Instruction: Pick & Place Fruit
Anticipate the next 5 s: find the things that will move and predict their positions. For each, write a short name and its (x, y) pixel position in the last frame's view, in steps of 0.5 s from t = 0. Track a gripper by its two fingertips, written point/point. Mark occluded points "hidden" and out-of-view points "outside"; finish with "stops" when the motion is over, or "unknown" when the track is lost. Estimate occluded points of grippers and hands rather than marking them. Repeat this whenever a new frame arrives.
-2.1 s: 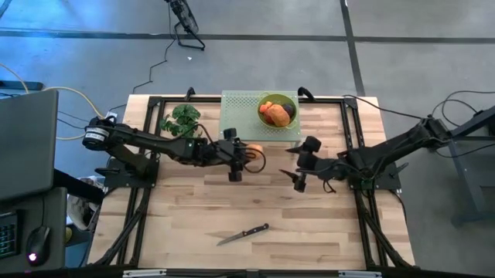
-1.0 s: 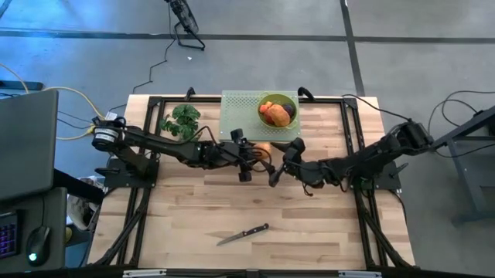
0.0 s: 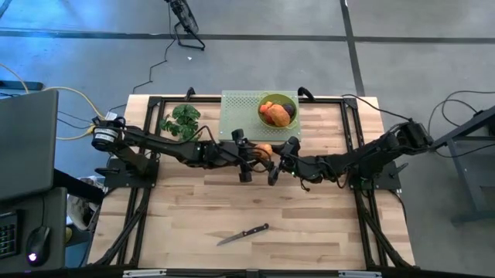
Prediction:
orange sweet potato: (261, 151) (265, 150) (272, 139) (280, 120) (286, 99) (287, 95) (284, 99) (283, 103) (281, 105) stops
robot's left gripper: (261, 148)/(263, 160) (255, 141)/(259, 158) (242, 140)/(246, 157) (231, 141)/(236, 157) (231, 149)/(235, 165) (231, 151)/(234, 168) (231, 151)/(234, 168) (231, 151)/(234, 168) (231, 151)/(234, 168) (231, 151)/(234, 168) (232, 157)/(234, 174)
robot's right gripper: (257, 157)/(264, 147) (260, 155)/(268, 146) (265, 149)/(273, 139) (274, 125)/(282, 116) (281, 99)/(291, 91) (280, 97)/(289, 91) (276, 101)/(285, 95) (275, 104)/(286, 97) (272, 107)/(283, 99) (272, 105)/(283, 97) (274, 102)/(285, 93)

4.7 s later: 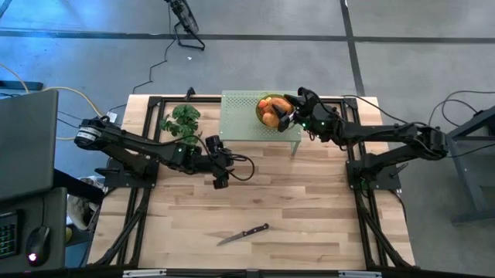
robot's left gripper: (231, 151)/(234, 168) (233, 158)/(235, 174) (239, 167)/(239, 184) (236, 183)/(236, 200) (230, 196)/(230, 214) (226, 212)/(227, 229) (209, 206)/(212, 222) (202, 202)/(205, 219) stops
robot's right gripper: (272, 103)/(283, 95) (275, 101)/(286, 92) (281, 110)/(291, 98) (281, 140)/(287, 127) (278, 178)/(279, 165) (275, 204)/(274, 191) (272, 220)/(270, 206) (268, 226)/(266, 212) (265, 232)/(263, 217) (266, 235)/(263, 220) (264, 235)/(262, 221)

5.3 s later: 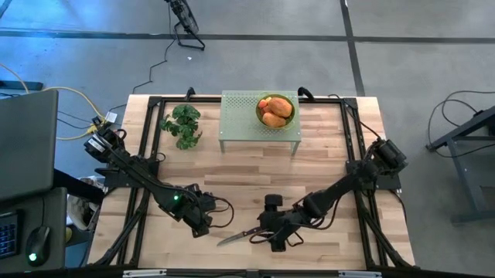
black-handled knife: (244, 234) (244, 234) (244, 234) (244, 234) (244, 234) (245, 230) (246, 226) (254, 223) (257, 220) (260, 216) (263, 211)
robot's left gripper: (204, 204)/(208, 220) (205, 204)/(208, 220) (205, 204)/(208, 221) (204, 204)/(208, 221) (202, 207)/(205, 223) (200, 208)/(203, 224) (201, 208)/(204, 224) (205, 204)/(209, 220) (208, 202)/(211, 219) (212, 199)/(215, 215) (223, 201)/(224, 219)
robot's right gripper: (259, 235)/(257, 220) (262, 230)/(261, 216) (262, 234)/(260, 221) (262, 236)/(259, 223) (263, 233)/(261, 220) (263, 225)/(263, 221) (266, 225)/(266, 222) (275, 223)/(275, 220) (277, 219)/(276, 216) (284, 218)/(284, 215) (288, 211)/(288, 208)

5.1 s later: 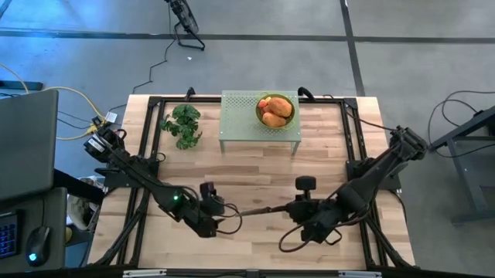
black-handled knife: (264, 210) (265, 197) (259, 171) (251, 149) (243, 134) (236, 122) (231, 122) (228, 122) (224, 125) (225, 128) (225, 130)
robot's left gripper: (224, 201)/(225, 219) (224, 189)/(225, 207) (217, 171)/(220, 190) (215, 159)/(222, 175) (222, 145)/(229, 160) (224, 134)/(233, 148) (228, 131)/(236, 144) (226, 127)/(235, 138) (227, 126)/(234, 135) (230, 130)/(232, 132) (231, 132)/(232, 133)
robot's right gripper: (288, 209)/(288, 206) (289, 200)/(289, 196) (278, 177)/(279, 174) (270, 160)/(271, 157) (263, 147)/(265, 144) (250, 141)/(252, 139) (244, 140)/(246, 138) (239, 140)/(241, 138) (235, 142)/(237, 140) stops

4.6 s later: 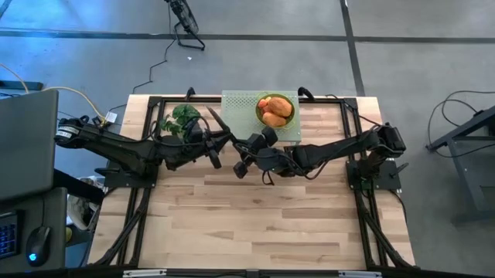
black-handled knife: (226, 128) (225, 130) (226, 130) (226, 123) (228, 116) (230, 112) (233, 108) (235, 104) (236, 107) (235, 111) (236, 114)
robot's left gripper: (231, 131)/(232, 132) (231, 132)/(232, 133) (231, 133)/(232, 135) (230, 127)/(231, 129) (232, 118)/(233, 119) (225, 112)/(226, 113) (229, 111)/(231, 110) (235, 108)/(237, 108) (238, 116)/(239, 115) stops
robot's right gripper: (235, 143)/(237, 141) (234, 144)/(238, 139) (234, 150)/(241, 141) (248, 159)/(253, 149) (266, 176)/(268, 165) (269, 185)/(270, 175) stops

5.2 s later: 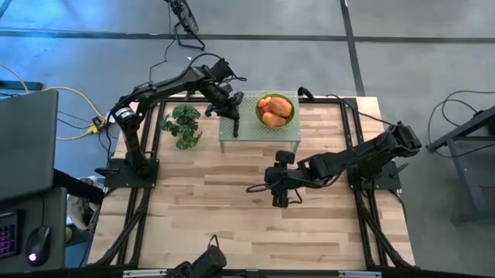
robot's left gripper: (236, 120)/(239, 119) (236, 119)/(239, 119) (236, 120)/(238, 119) (235, 121)/(241, 119) (235, 124)/(241, 121) (232, 128)/(239, 125) (233, 129)/(240, 126) (237, 127)/(243, 124) (231, 116)/(233, 116) (211, 115)/(210, 120) (192, 137)/(189, 143)
robot's right gripper: (267, 185)/(268, 175) (267, 185)/(268, 175) (267, 185)/(268, 175) (267, 185)/(268, 175) (267, 185)/(268, 175) (267, 185)/(268, 175) (267, 185)/(268, 175) (270, 185)/(271, 175) (280, 178)/(282, 167) (298, 163)/(301, 153) (294, 169)/(296, 159)

